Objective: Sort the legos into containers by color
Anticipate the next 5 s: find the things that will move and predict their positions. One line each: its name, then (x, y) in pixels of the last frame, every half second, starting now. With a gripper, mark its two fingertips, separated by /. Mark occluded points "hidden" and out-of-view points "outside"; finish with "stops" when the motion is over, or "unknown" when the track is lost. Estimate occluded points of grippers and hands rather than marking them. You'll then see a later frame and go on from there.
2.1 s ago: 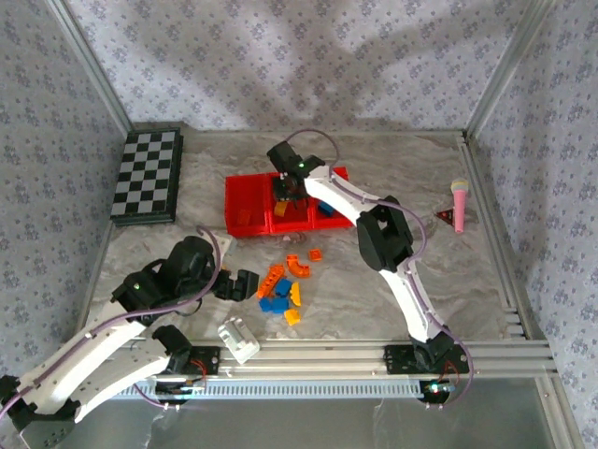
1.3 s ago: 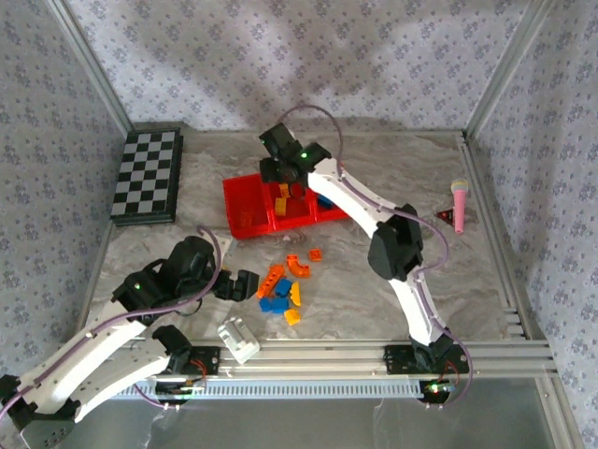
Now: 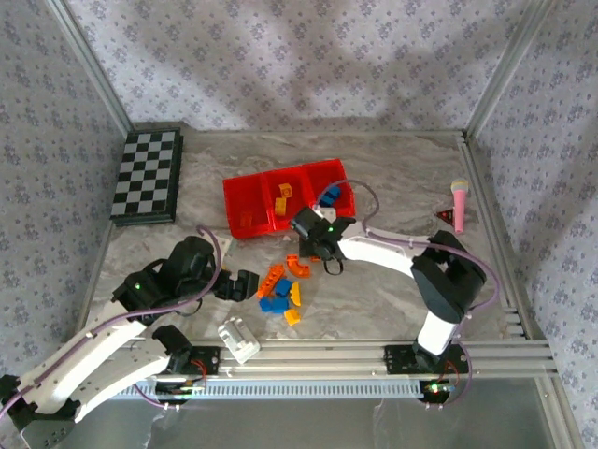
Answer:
small square orange lego: (315, 254) (315, 254) hidden hidden hidden hidden hidden hidden (244, 207) stops
robot's left gripper: (224, 269)/(255, 278) (224, 269)/(255, 278) (224, 269)/(255, 278) (224, 269)/(255, 278) (224, 269)/(254, 278) (209, 261)/(241, 269) stops
robot's right gripper: (310, 246)/(334, 247) (306, 247)/(329, 247) (308, 252)/(325, 251) (311, 255)/(323, 253) (308, 251)/(317, 249) (267, 200)/(275, 198) (237, 199)/(244, 198) (238, 197)/(249, 196) (239, 192)/(253, 190) (273, 197)/(306, 190) (293, 248)/(327, 246)

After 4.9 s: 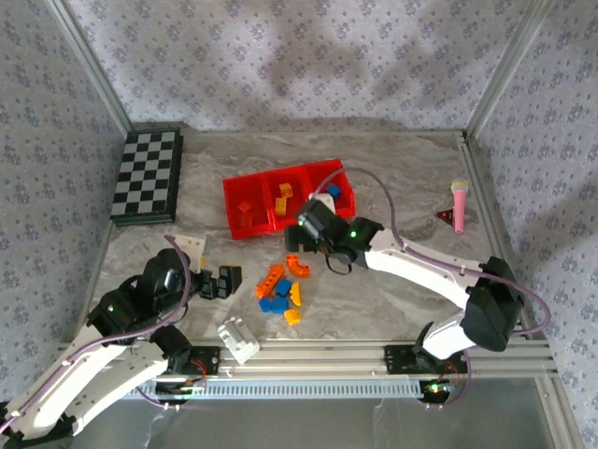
curved orange lego: (297, 267) (297, 267) (297, 267) (300, 265) (305, 263) (309, 260) (309, 260) (309, 259) (311, 257) (313, 254) (302, 244)
robot's right gripper: (294, 235)/(329, 232) (291, 272)/(323, 263) (296, 267)/(325, 256) (287, 270)/(315, 256) (300, 263)/(328, 252) (302, 259)/(331, 248) (294, 263)/(322, 251) (291, 260)/(316, 249) (294, 259)/(315, 249) (302, 254)/(315, 248) (292, 228)/(303, 224)

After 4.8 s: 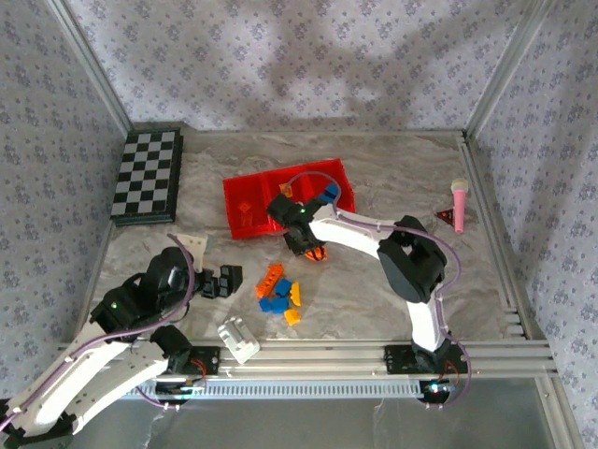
curved orange lego: (314, 252) (285, 234) (256, 216) (241, 212) stops
robot's right gripper: (303, 246)/(314, 241) (261, 196)/(273, 193) (235, 197)/(246, 194) (228, 199)/(248, 194) (235, 201)/(254, 196) (258, 232)/(277, 226) (266, 255)/(285, 250) (283, 289)/(303, 282) (293, 295)/(313, 289) (290, 299)/(309, 294) (303, 300)/(318, 297)

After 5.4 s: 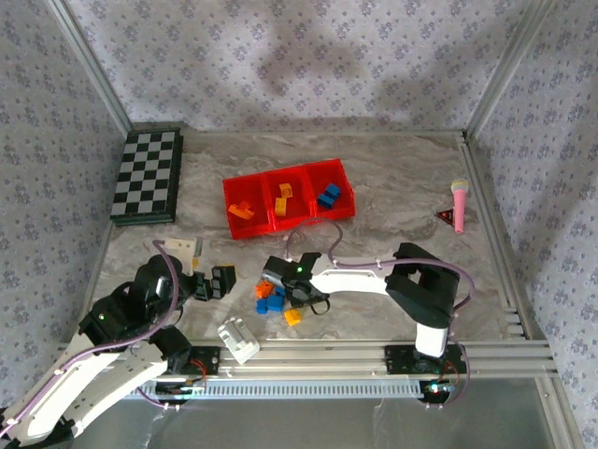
rounded yellow lego: hidden hidden (302, 291) hidden (292, 201) (294, 207) stops
robot's right gripper: (300, 298)/(314, 294) (297, 292)/(307, 289) (293, 277)/(301, 274) (287, 201)/(294, 199) (285, 196)/(293, 194) (283, 201)/(297, 198) (284, 246)/(303, 237) (281, 310)/(304, 298) (280, 323)/(301, 312) (284, 325)/(300, 316) (287, 324)/(300, 317)

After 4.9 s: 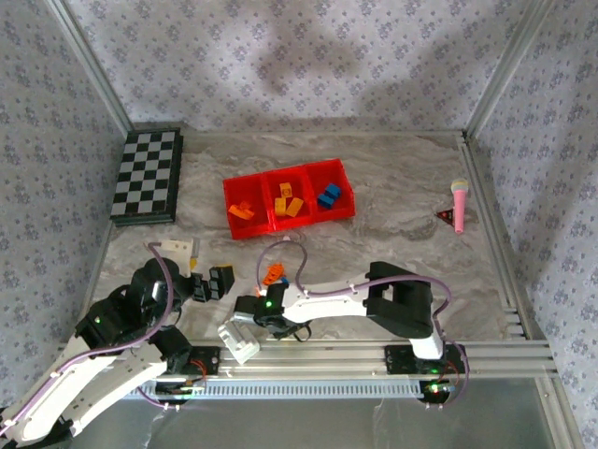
robot's right gripper: (287, 324)/(301, 317) (297, 318)/(305, 313) (301, 265)/(308, 261) (289, 196)/(296, 193) (288, 196)/(296, 194) (282, 197)/(297, 193) (269, 205)/(293, 198) (272, 258)/(300, 248) (272, 278)/(300, 264) (275, 294)/(298, 280) (279, 288)/(300, 277)

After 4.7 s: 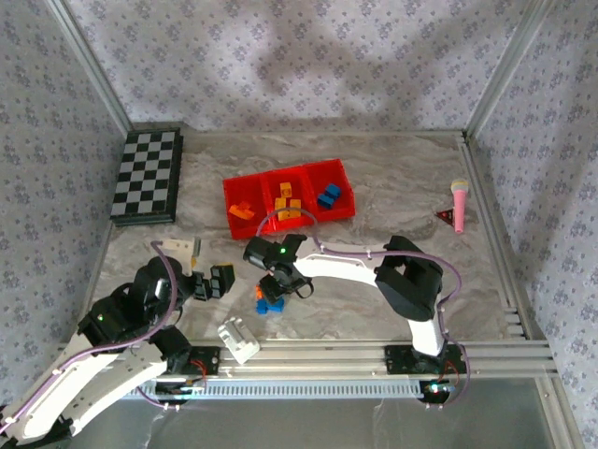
robot's right gripper: (275, 295)/(296, 282) (287, 286)/(309, 276) (283, 284)/(304, 273) (288, 280)/(303, 273) (293, 277)/(306, 271) (311, 222)/(325, 218) (317, 184)/(330, 183) (317, 185)/(336, 185) (304, 189)/(326, 187) (287, 262)/(315, 250) (276, 304)/(305, 286)

